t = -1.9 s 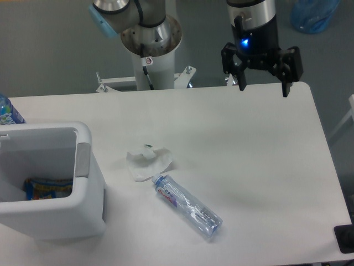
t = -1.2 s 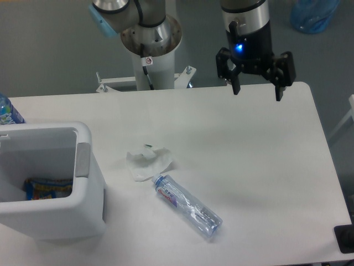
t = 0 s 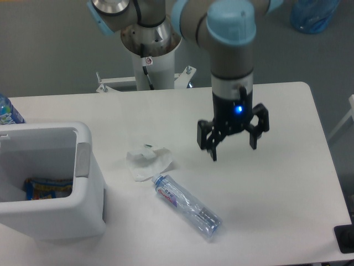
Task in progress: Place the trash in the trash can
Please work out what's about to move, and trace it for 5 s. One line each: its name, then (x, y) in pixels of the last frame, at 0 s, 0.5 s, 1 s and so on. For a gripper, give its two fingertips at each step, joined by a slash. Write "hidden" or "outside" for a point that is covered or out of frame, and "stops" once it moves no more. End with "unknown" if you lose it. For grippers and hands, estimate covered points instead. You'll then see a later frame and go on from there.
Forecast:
clear plastic bottle: (188, 206) (188, 206) (188, 206) (188, 206) (188, 206) (188, 206) (188, 206) (191, 198) (194, 200) (200, 203) (207, 200)
gripper: (251, 148)/(214, 159) (245, 184)/(214, 197) (247, 209)/(219, 223) (241, 217)/(213, 233) (230, 219)/(203, 234) (227, 219)/(201, 234) (222, 221)/(199, 235) (219, 224)/(202, 233) (219, 225)/(204, 234) (232, 233)/(216, 242) (240, 231)/(221, 239)

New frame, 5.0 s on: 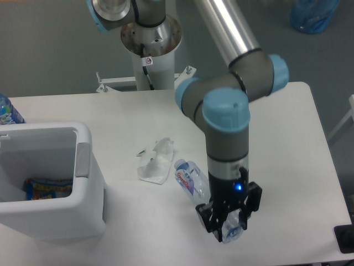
clear plastic bottle: (207, 200) (209, 177) (146, 160) (86, 155) (41, 156) (37, 172) (34, 180) (31, 180) stops
gripper: (240, 231)/(221, 239) (249, 200)/(224, 210) (172, 180)/(140, 186) (95, 171)/(60, 173) (50, 175)/(12, 174) (48, 202)/(11, 201) (39, 212)/(4, 211) (53, 203)/outside (137, 173)/(88, 178) (192, 143)/(151, 146) (178, 143)/(145, 139)

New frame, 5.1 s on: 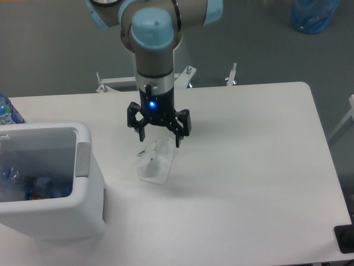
crumpled white wrapper: (156, 161) (156, 161) (156, 161) (156, 161) (161, 162) (174, 169) (181, 179) (173, 167) (123, 159) (62, 165) (60, 192)
gripper: (177, 144)/(144, 139) (169, 155)/(142, 145) (167, 159)/(140, 149) (165, 161)/(139, 151) (160, 164)/(151, 160) (160, 166)/(160, 166) (169, 180)/(169, 180) (169, 171)/(169, 171) (92, 147)/(92, 147) (34, 157)/(34, 157) (51, 167)/(6, 152)

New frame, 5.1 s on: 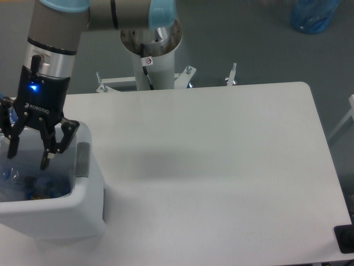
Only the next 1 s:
gripper: (52, 166)/(4, 151) (72, 167)/(23, 153) (165, 168)/(118, 162)

